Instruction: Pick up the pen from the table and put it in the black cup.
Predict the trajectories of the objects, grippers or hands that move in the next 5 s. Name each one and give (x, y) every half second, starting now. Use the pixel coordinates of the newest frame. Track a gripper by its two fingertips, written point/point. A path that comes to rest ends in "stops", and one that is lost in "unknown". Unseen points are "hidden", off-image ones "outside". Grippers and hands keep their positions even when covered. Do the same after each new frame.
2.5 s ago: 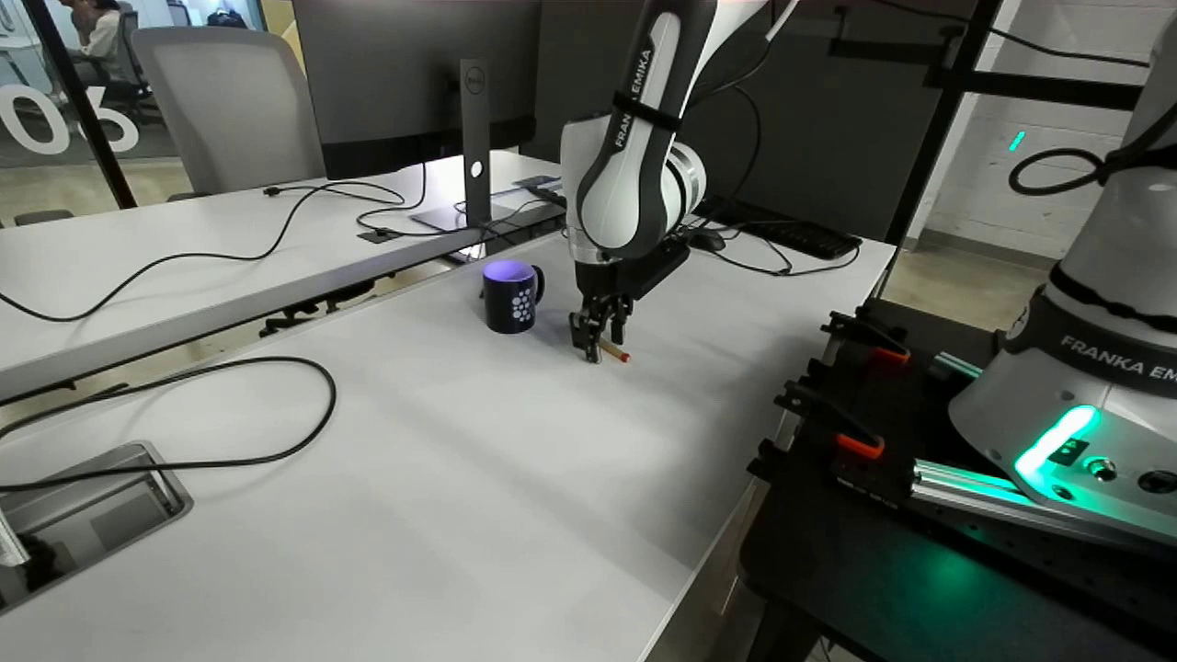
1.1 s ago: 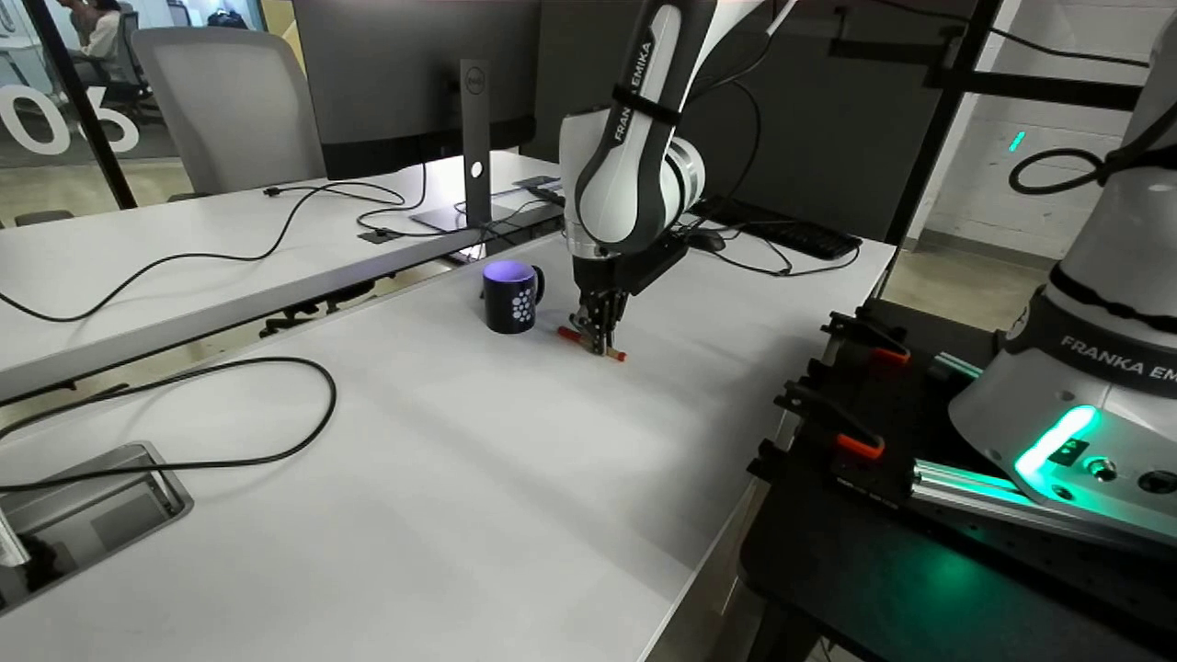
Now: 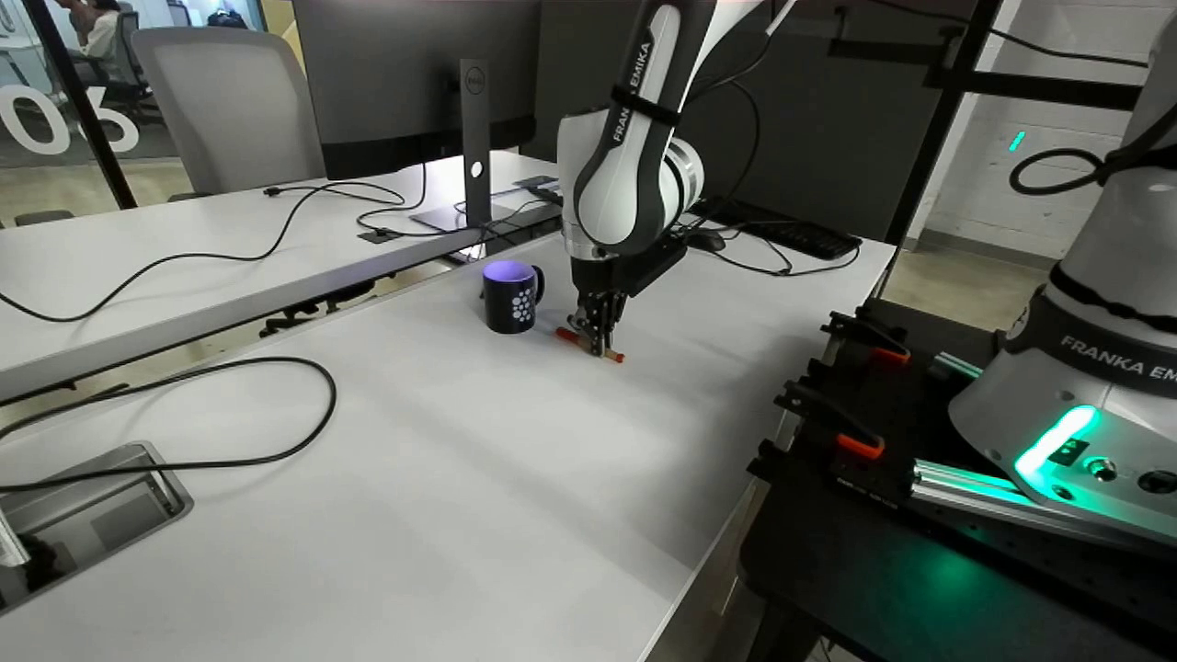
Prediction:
orange-capped pen: (590, 346) (590, 346) (590, 346) (590, 345) (587, 333) (590, 316) (594, 299) (596, 281) (563, 255) (534, 231) (520, 217)
gripper: (606, 350)/(601, 354) (606, 350)/(601, 354) (606, 350)/(601, 354) (606, 350)/(601, 354) (602, 339)/(597, 343) (606, 316)/(600, 321) (615, 296)/(609, 300) (608, 292)/(602, 296) (575, 266)/(569, 269) (541, 240)/(535, 243) (532, 230)/(526, 234)

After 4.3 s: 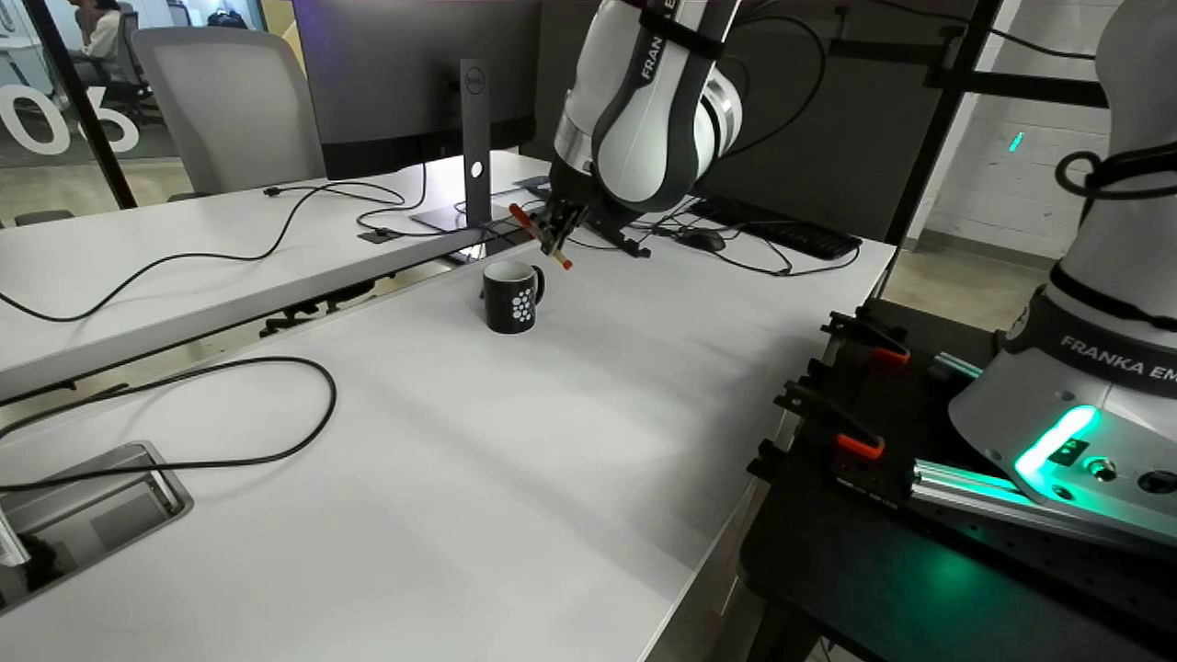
orange-capped pen: (541, 237) (522, 218) (520, 217) (536, 239) (527, 233) (516, 224) (506, 215) (501, 201) (497, 188) (466, 149) (448, 148)
gripper: (552, 248)/(546, 252) (532, 230)/(525, 234) (531, 231)/(525, 235) (550, 256)/(544, 260) (530, 226)/(524, 230) (516, 225)/(510, 229) (518, 229)/(513, 233) (518, 228)/(513, 232) (509, 200)/(503, 203) (476, 164)/(469, 167) (456, 165)/(449, 167)

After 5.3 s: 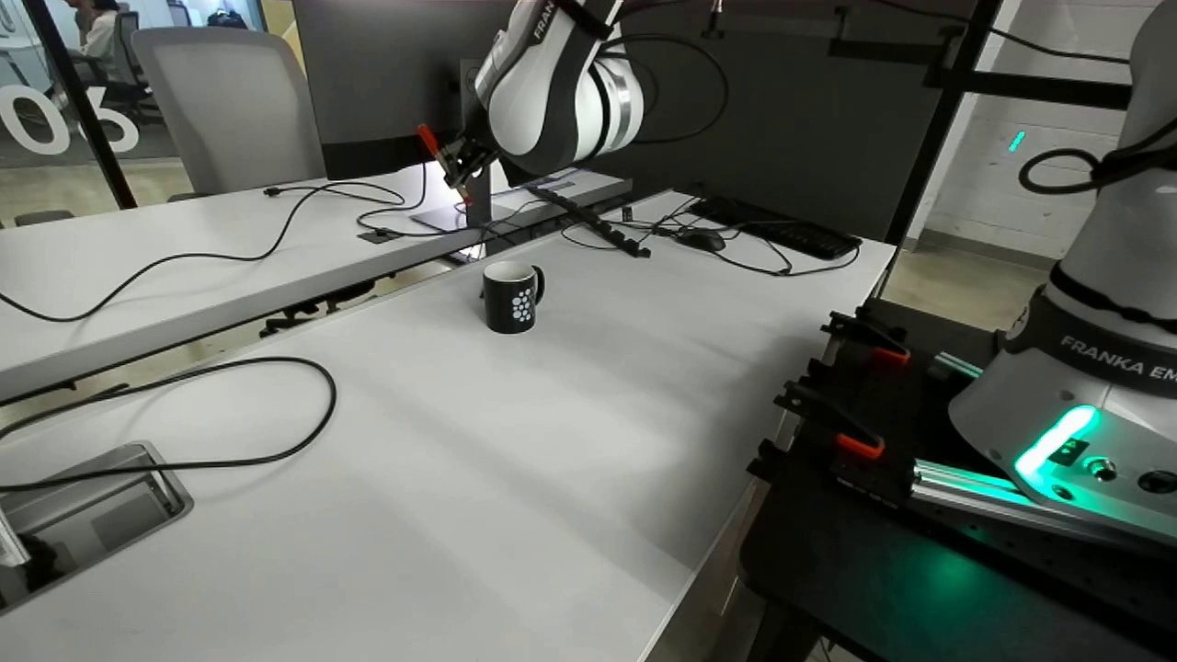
orange-capped pen: (445, 164) (448, 172) (452, 180) (460, 198) (470, 219) (475, 228) (477, 233) (479, 237) (482, 239) (487, 247) (493, 259)
gripper: (457, 181)/(449, 183) (461, 191)/(453, 193) (460, 196)/(453, 198) (470, 209)/(463, 211) (481, 233)/(474, 235) (487, 248)/(480, 250) (489, 249)/(482, 251) (490, 250)/(483, 252) (493, 253)/(486, 255) (496, 260)/(489, 262) (503, 272)/(496, 275)

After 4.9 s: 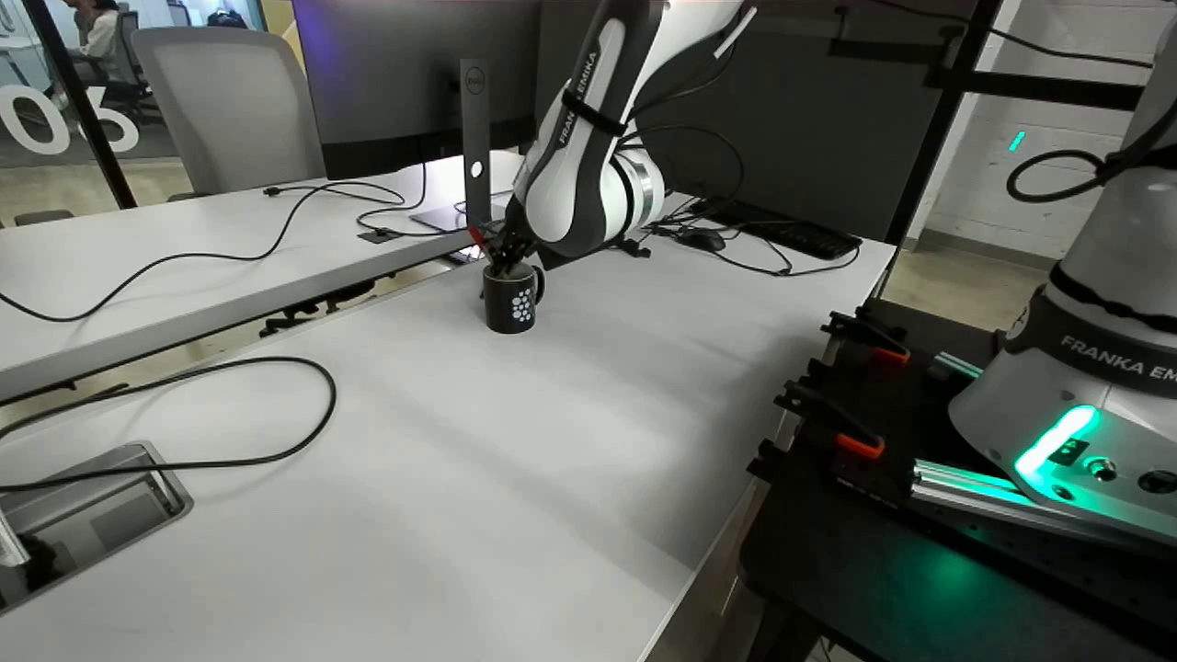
orange-capped pen: (493, 259) (493, 259) (496, 267) (499, 275) (502, 283) stops
gripper: (503, 272)/(496, 275) (503, 272)/(496, 274) (503, 272)/(497, 275) (506, 273)/(498, 276) (514, 271)/(491, 279) (516, 270)/(492, 278) (524, 267)/(500, 275) (533, 259)/(508, 266) (547, 250)/(521, 258) (574, 251)/(548, 260) (569, 233)/(542, 241)

